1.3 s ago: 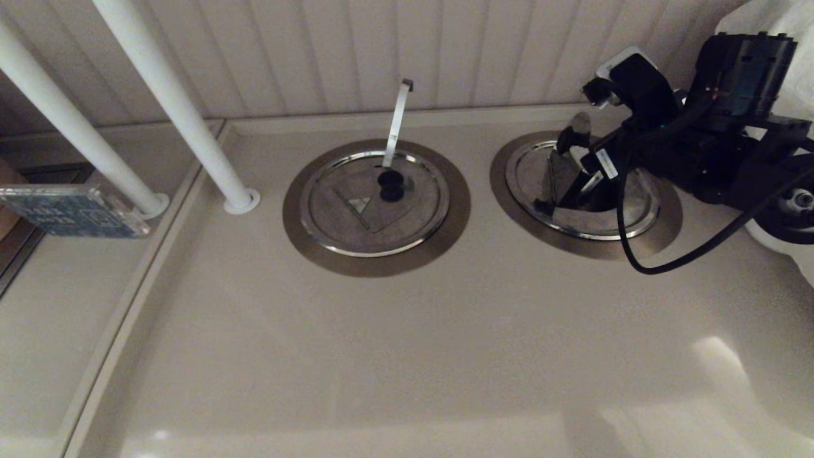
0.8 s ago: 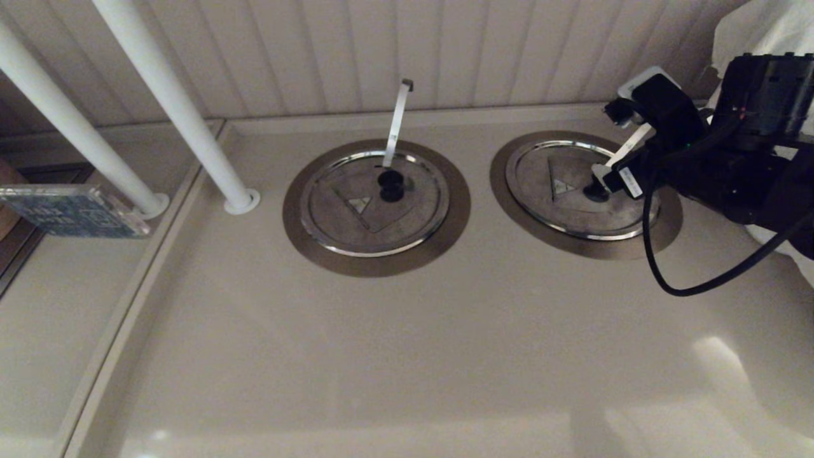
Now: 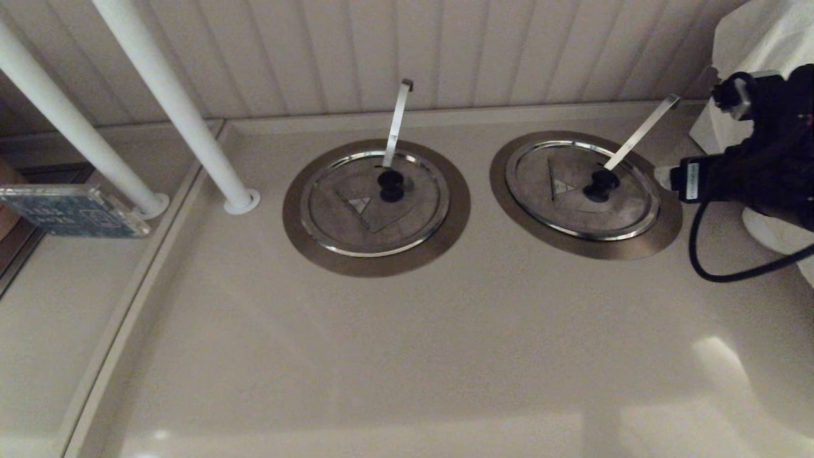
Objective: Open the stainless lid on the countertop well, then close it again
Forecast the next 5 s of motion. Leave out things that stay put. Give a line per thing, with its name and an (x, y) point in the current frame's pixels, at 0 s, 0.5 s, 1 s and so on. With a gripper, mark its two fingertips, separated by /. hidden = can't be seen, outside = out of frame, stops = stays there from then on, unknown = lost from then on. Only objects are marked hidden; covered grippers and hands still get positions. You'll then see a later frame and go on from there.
metal ladle with hooked handle: (637, 136) (637, 136) (637, 136) (637, 136) (637, 136) (637, 136) (637, 136) (633, 132) (630, 130) (625, 128) (621, 127)
robot's right gripper: (658, 172)/(732, 163) outside (772, 211)/(774, 211) (678, 177)/(679, 177) (671, 154)/(672, 154) (663, 153)/(664, 153) (642, 151)/(643, 151) (630, 149)/(631, 149) (629, 144)/(630, 144) (623, 143)/(624, 143) (615, 145)/(616, 145)

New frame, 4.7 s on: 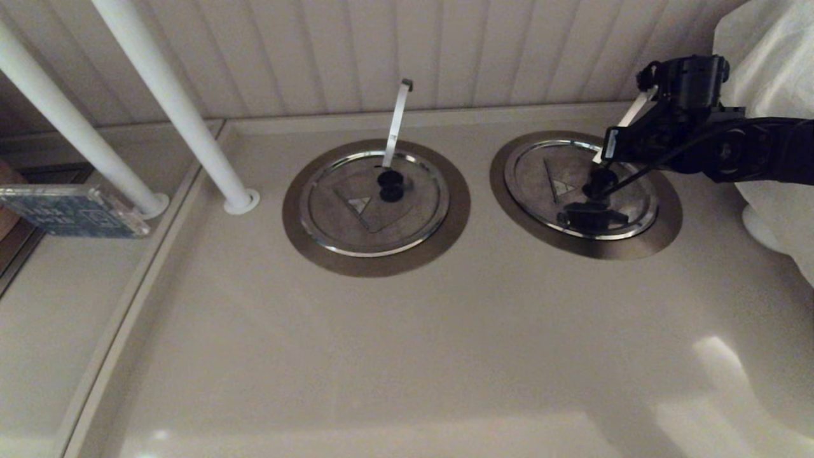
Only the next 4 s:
robot's right gripper: (618, 144)/(619, 144) (613, 145)/(614, 145) (621, 147)/(623, 147) (638, 134)/(639, 134) (705, 108)/(706, 108) outside outside stops

